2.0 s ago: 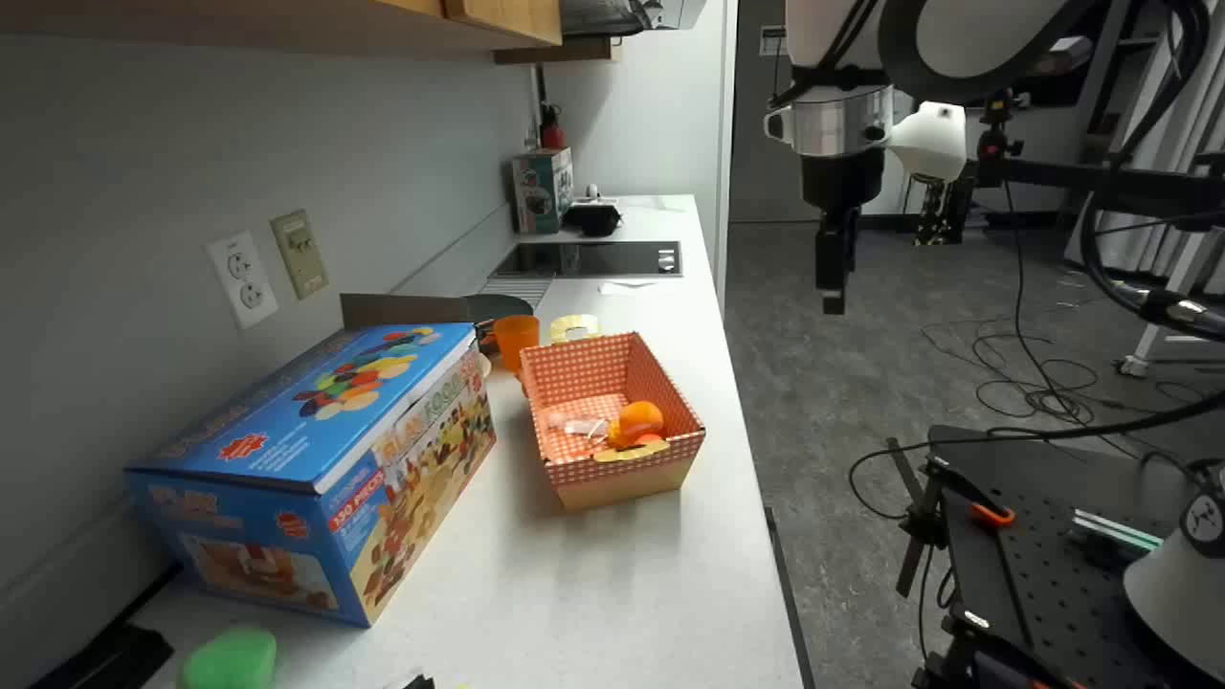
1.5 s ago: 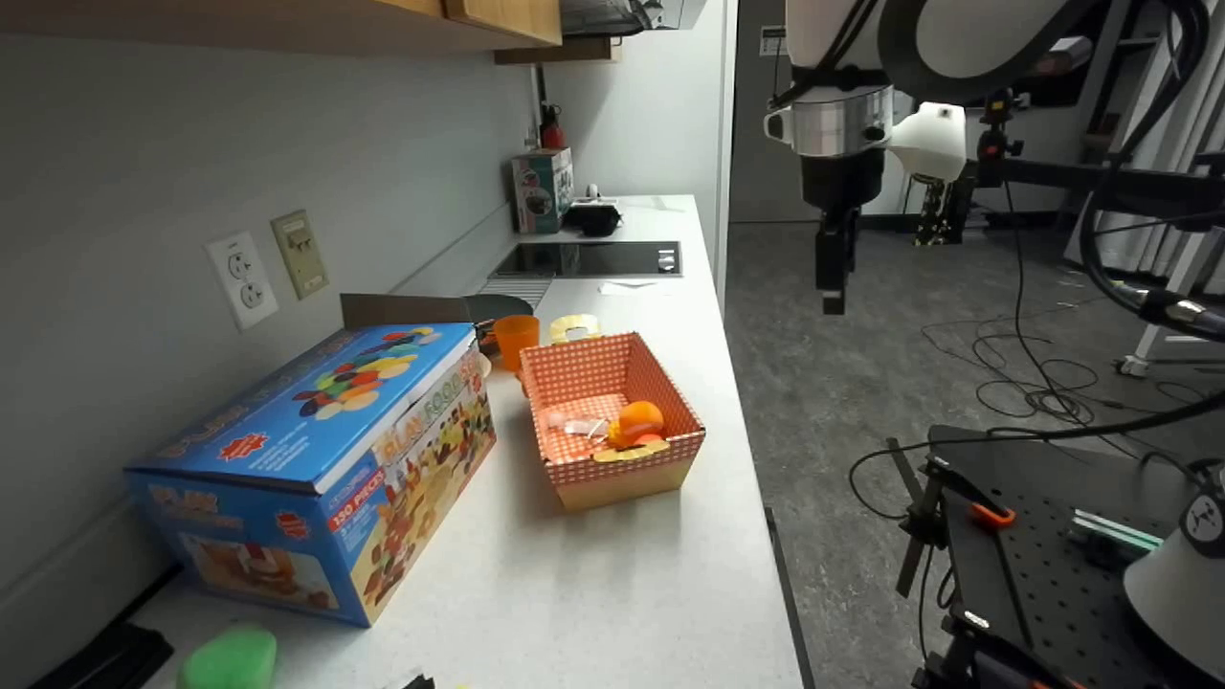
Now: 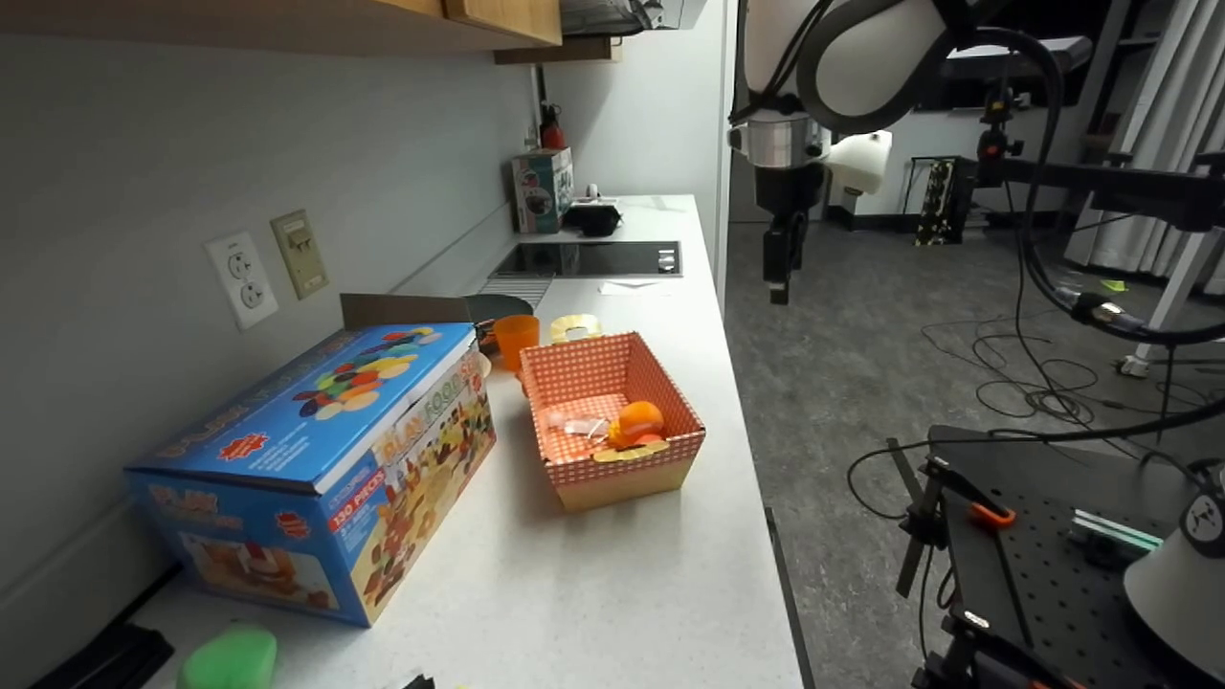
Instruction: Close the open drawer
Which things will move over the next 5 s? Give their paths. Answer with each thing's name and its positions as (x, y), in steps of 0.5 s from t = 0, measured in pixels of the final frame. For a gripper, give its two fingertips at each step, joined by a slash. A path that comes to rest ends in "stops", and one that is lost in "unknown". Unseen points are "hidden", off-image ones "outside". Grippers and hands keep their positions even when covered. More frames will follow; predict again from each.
gripper: (793, 267)/(780, 300) (821, 259)/(809, 294) (851, 230)/(841, 267) (810, 221)/(798, 257) (766, 175)/(753, 212) (739, 220)/(749, 265) (740, 281)/(765, 327) (747, 316)/(774, 361) (746, 315)/(773, 360) (748, 316)/(776, 361) (808, 255)/(841, 304)

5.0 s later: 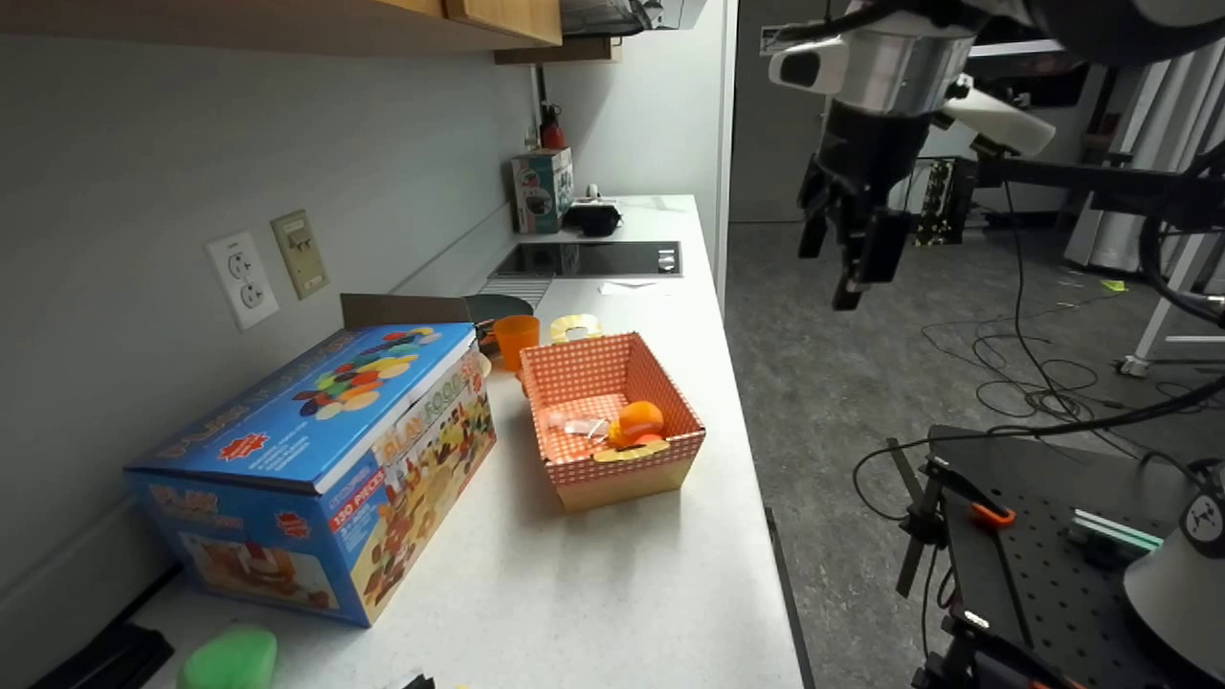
gripper: (808, 255)/(841, 304) (909, 159)/(955, 214) (984, 28)/(1043, 96) outside outside outside outside outside outside outside outside/(940, 44)

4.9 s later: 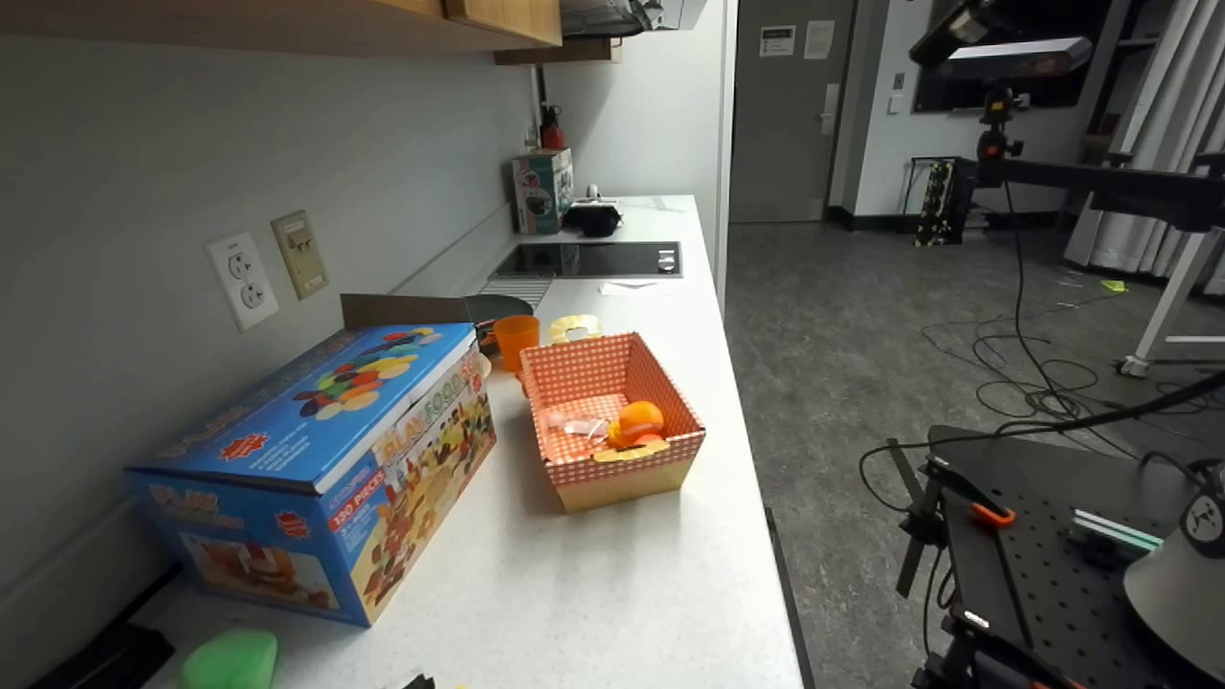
gripper: outside/(923, 54) outside outside outside outside outside outside outside outside outside outside

